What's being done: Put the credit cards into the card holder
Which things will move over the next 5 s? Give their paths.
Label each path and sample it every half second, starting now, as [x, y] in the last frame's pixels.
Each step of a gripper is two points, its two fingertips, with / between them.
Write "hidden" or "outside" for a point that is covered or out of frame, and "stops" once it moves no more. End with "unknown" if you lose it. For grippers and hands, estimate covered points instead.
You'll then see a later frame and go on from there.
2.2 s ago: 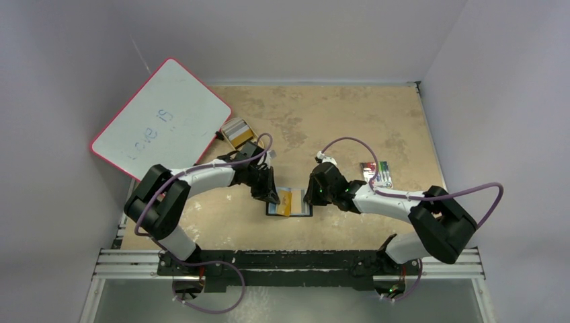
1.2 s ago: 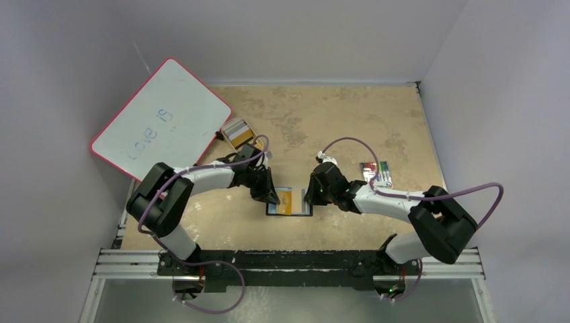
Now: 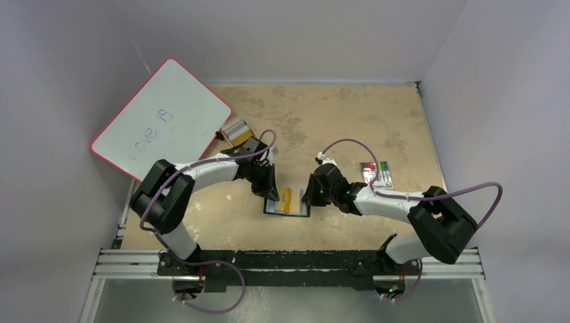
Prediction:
robot's left gripper: [278, 199]/[278, 198] [278, 197]/[279, 197] [281, 198]/[282, 198] [282, 198]/[285, 197] [281, 194]/[286, 193] [283, 194]/[289, 192] [292, 199]/[297, 198] [288, 190]/[290, 190] [276, 191]/[277, 191] [283, 193]/[284, 192] [287, 194]/[290, 194]

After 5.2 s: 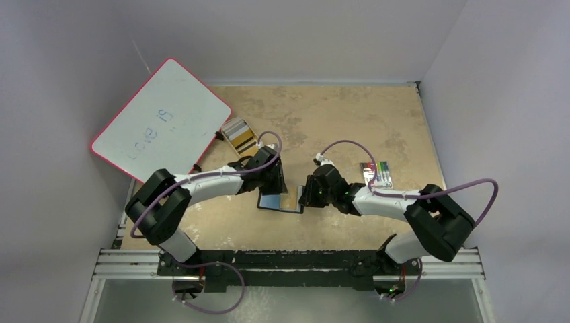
robot's left gripper: [280, 192]/[287, 191] [281, 192]/[289, 191] [286, 192]/[293, 190] [288, 191]/[295, 189] [263, 157]/[272, 157] [234, 135]/[245, 140] [230, 133]/[242, 140] [231, 131]/[242, 138] [233, 131]/[240, 135] stops
robot's right gripper: [300, 201]/[304, 201] [300, 200]/[304, 201] [299, 201]/[303, 201] [298, 200]/[304, 200] [294, 185]/[308, 185] [296, 174]/[312, 173] stops

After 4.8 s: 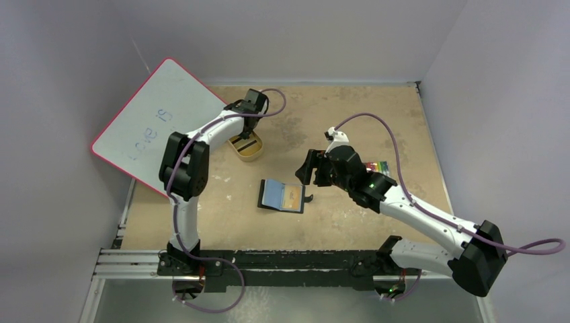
gold credit card with black stripe: [244, 140] [244, 140] [244, 140] [243, 140] [250, 143] [273, 151] [285, 155] [286, 157] [289, 171] [291, 188] [291, 193]
robot's left gripper: [233, 130]/[238, 134] [235, 132]/[237, 133] [236, 131]/[239, 133] [239, 135]/[240, 136] [246, 141]/[247, 141] [273, 154]/[274, 154] [281, 161]/[282, 161] [281, 162]/[282, 162] [268, 167]/[273, 166] [253, 194]/[261, 192] [256, 199]/[262, 196]
robot's right gripper: [297, 172]/[314, 172] [297, 172]/[314, 172] [296, 172]/[313, 172] [296, 173]/[313, 172] [297, 170]/[313, 170] [298, 155]/[305, 155] [294, 153]/[300, 153] [292, 155]/[293, 154] [295, 163]/[295, 163] [296, 184]/[296, 184] [295, 187]/[295, 187]

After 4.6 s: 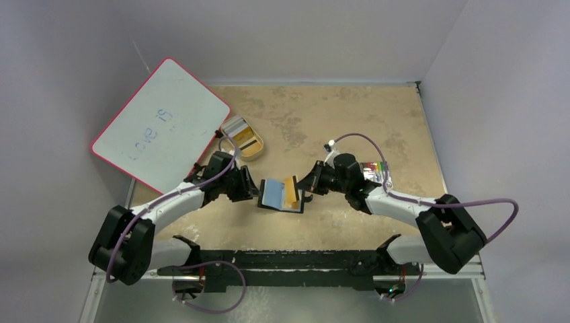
robot's left gripper: [253, 196]/[260, 194] [257, 199]/[262, 197] [259, 200]/[260, 200] [260, 201]/[261, 201] [262, 202]/[263, 201] [263, 202]/[264, 202] stops

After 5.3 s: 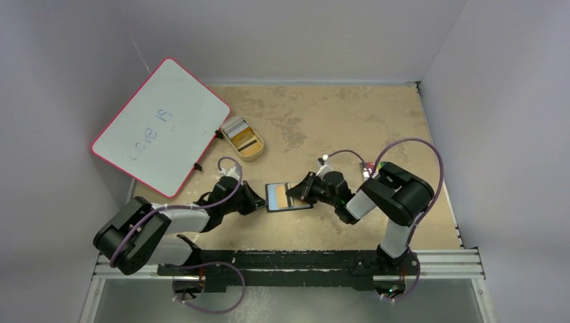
robot's left gripper: [266, 204]/[267, 203] [265, 206]/[266, 205] [265, 206]/[265, 205] [258, 205]/[263, 203] [256, 202]/[266, 196] [264, 196]/[274, 191] [274, 189]/[281, 183] [280, 189]/[284, 186] [279, 192]/[282, 189] [285, 190]/[291, 187] [286, 194]/[289, 193]
robot's right gripper: [286, 191]/[287, 192] [287, 187]/[296, 188] [276, 192]/[285, 193] [283, 187]/[294, 188] [306, 187]/[317, 187] [309, 192]/[313, 192] [308, 193]/[310, 193] [300, 194]/[300, 194] [297, 188]/[302, 188] [303, 193]/[309, 193] [304, 196]/[309, 197]

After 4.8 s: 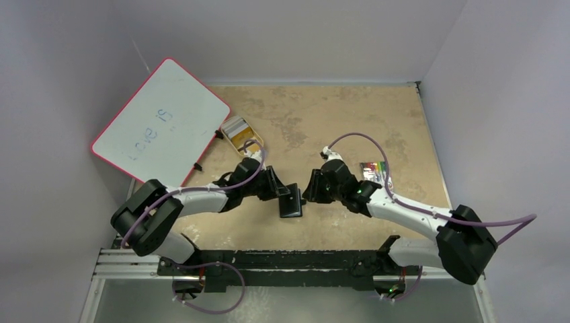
robot's right gripper: [304, 195]/[310, 195] [306, 193]/[311, 193] [308, 198]/[311, 199] [302, 196]/[306, 197] [305, 194]/[307, 195] [303, 199]/[305, 200] [299, 198]/[301, 198] [297, 199]/[299, 199] [292, 199]/[294, 199] [293, 197]/[296, 197] [296, 198]/[299, 198]

